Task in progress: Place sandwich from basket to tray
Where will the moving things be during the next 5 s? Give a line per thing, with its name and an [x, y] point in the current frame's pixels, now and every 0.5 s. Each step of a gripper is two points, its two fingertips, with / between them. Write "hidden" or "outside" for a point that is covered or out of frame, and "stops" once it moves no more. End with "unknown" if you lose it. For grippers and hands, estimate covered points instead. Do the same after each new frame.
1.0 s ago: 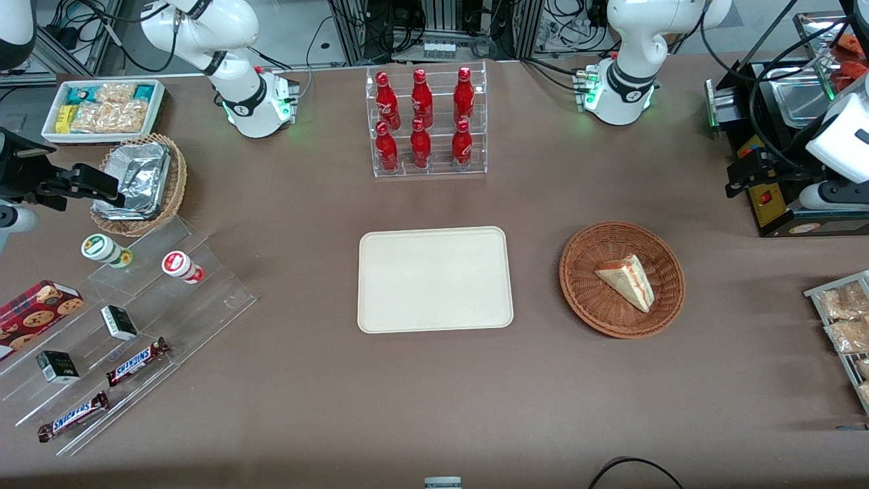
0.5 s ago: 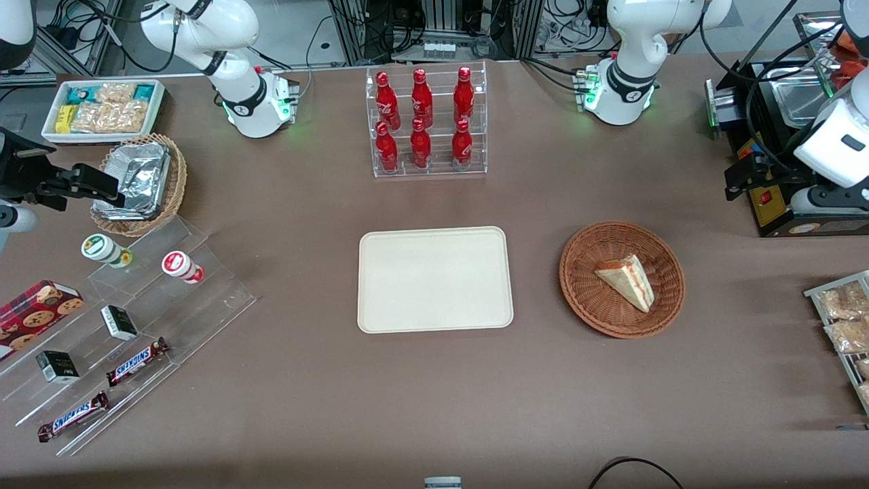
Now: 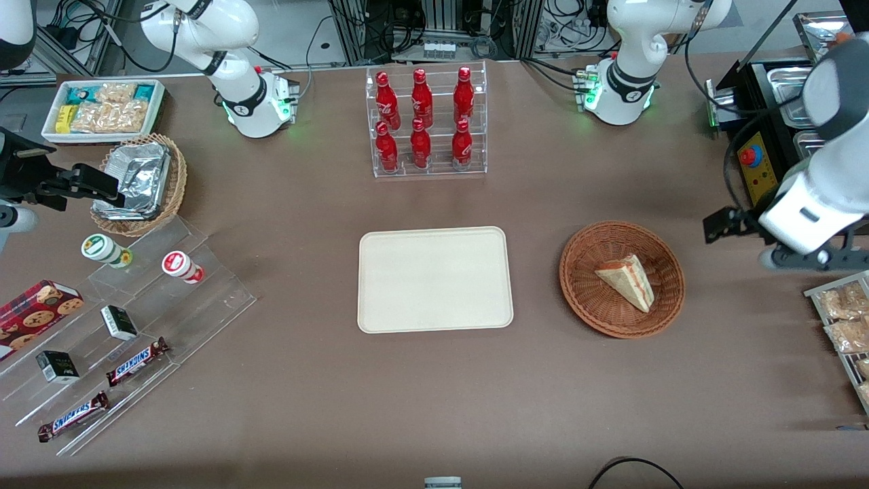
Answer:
triangular sandwich: [626, 281] [626, 281] [626, 281] [626, 281] [626, 281] [612, 278] [597, 275] [517, 262] [454, 256] [434, 262] [432, 268]
gripper: [709, 239]/[763, 239] [670, 280]/[714, 271] [641, 281]/[672, 261] [625, 275]/[653, 254] [619, 280]/[643, 260] [625, 279]/[634, 272] [598, 263]/[604, 259] [508, 244]/[516, 242] [446, 232]/[452, 232] [432, 248]/[438, 248] [430, 255]/[436, 255]

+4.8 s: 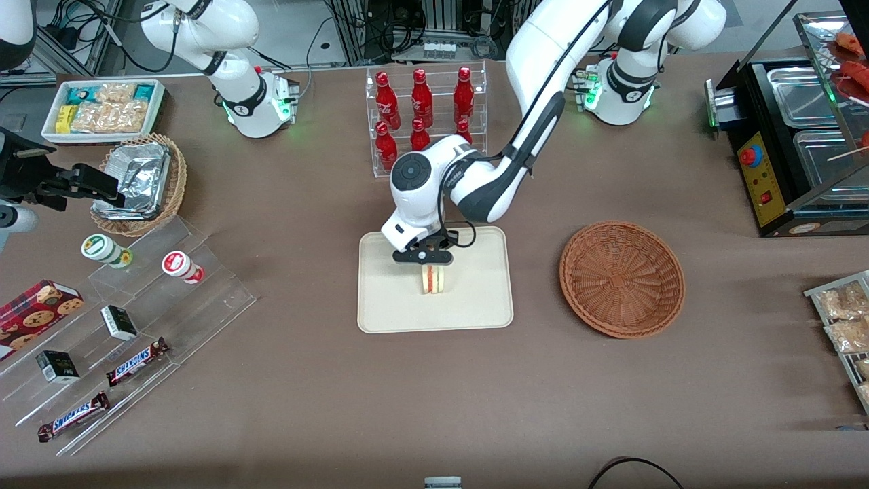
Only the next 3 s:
gripper: [430, 252]/[437, 252] [422, 257]/[439, 257] [436, 261]/[476, 253] [542, 276]/[586, 258] [659, 232]/[712, 221] [729, 186]/[787, 184] [731, 194]/[788, 194]

